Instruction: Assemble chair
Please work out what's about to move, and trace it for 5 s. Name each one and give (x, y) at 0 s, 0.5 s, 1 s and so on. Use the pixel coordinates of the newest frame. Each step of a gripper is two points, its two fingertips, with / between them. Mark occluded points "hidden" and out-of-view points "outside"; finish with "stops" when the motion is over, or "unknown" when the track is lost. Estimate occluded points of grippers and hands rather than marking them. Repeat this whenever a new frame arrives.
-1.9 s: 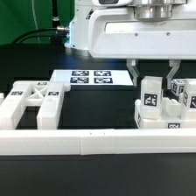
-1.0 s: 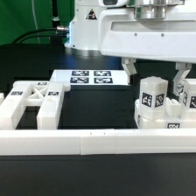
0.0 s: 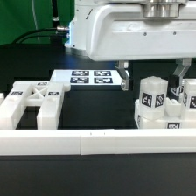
white chair leg: (153, 98) (151, 99) (151, 100) (153, 100) (154, 101) (155, 102) (155, 102) (155, 102) stops
gripper: (134, 89)/(171, 86) (144, 88)/(161, 87) (144, 88)/(162, 88) (145, 88)/(164, 89) (147, 87)/(163, 90) (137, 87)/(177, 91) (134, 88)/(177, 89) (133, 90)/(170, 88) (140, 90)/(162, 88) (143, 89)/(160, 89) (146, 88)/(165, 89)

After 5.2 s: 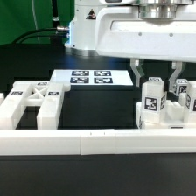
white chair leg: (154, 102) (155, 103) (155, 103) (155, 103) (155, 103) (154, 103) (151, 104) (148, 102) (142, 100) (140, 100) (140, 100)
white chair seat: (171, 120) (171, 120) (171, 120) (171, 120) (171, 120) (169, 120) (167, 122) (166, 121) (161, 119) stops
gripper: (147, 87)/(166, 89) (152, 87)/(166, 91) (138, 87)/(175, 94) (133, 89)/(176, 92) (132, 92)/(170, 91) (137, 93)/(160, 91) (141, 92)/(159, 92) (142, 91)/(161, 92) (133, 87)/(152, 90) (125, 79)/(164, 83) (124, 74)/(164, 77)

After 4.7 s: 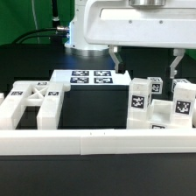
white chair leg: (140, 100) (140, 100) (140, 100) (140, 100) (140, 100) (140, 94) (143, 69) (143, 57) (140, 66) (136, 80) (123, 91)
white chair seat: (160, 119) (160, 119) (160, 119) (160, 119) (160, 119) (160, 114) (161, 92) (160, 80) (156, 83) (150, 85) (135, 83)
gripper: (126, 73)/(166, 77) (124, 74)/(164, 78) (120, 92)/(157, 96) (116, 106)/(152, 111) (115, 115)/(150, 121) (130, 118)/(135, 119) (131, 100)/(133, 100) (127, 78)/(130, 78) (120, 79)/(122, 79) (115, 80)/(117, 80) (105, 76)/(107, 76)

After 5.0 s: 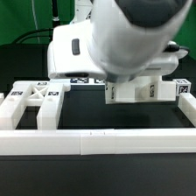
white chair leg: (123, 91) (124, 96) (114, 96) (107, 96) stops
white chair seat: (135, 83) (135, 79) (133, 79) stops
white chair backrest: (34, 104) (34, 104) (34, 104) (34, 104) (34, 104) (34, 104) (34, 104) (34, 104) (34, 104) (34, 104) (36, 99)
gripper: (105, 76)/(107, 76) (108, 75)/(110, 75) (90, 79)/(115, 79) (79, 72)/(113, 70) (76, 74)/(112, 71) (47, 83)/(85, 79) (29, 88)/(69, 85) (30, 93)/(70, 91) (31, 110)/(70, 109) (28, 119)/(65, 119) (42, 119)/(58, 119)

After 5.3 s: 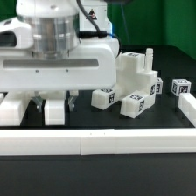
white chair backrest: (37, 95) (39, 52) (41, 50) (72, 35) (110, 28) (125, 32) (131, 36) (133, 38) (136, 39) (140, 40) (137, 42)
gripper: (46, 110)/(63, 109) (51, 60)/(70, 59) (52, 59)/(70, 58) (68, 42)/(83, 43) (115, 34)/(130, 35) (120, 36)/(135, 37) (127, 42)/(142, 44) (131, 46)/(146, 48) (135, 47)/(150, 48) (138, 47)/(153, 48) (135, 49)/(149, 51)

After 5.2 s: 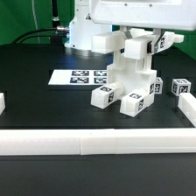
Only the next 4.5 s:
white chair leg: (107, 95) (104, 95) (100, 97) (96, 98) (95, 98) stops
white chair seat: (131, 77) (129, 77) (125, 79) (122, 79) (121, 80) stops
white chair backrest: (137, 43) (134, 53) (129, 61) (126, 64) (124, 63) stops
gripper: (135, 50)/(149, 52) (131, 62)/(146, 64) (127, 70)/(141, 73) (120, 73)/(140, 76) (109, 72)/(143, 77) (108, 68)/(143, 73) (108, 52)/(145, 52) (105, 48)/(140, 45) (102, 40)/(132, 35) (89, 39)/(115, 33)

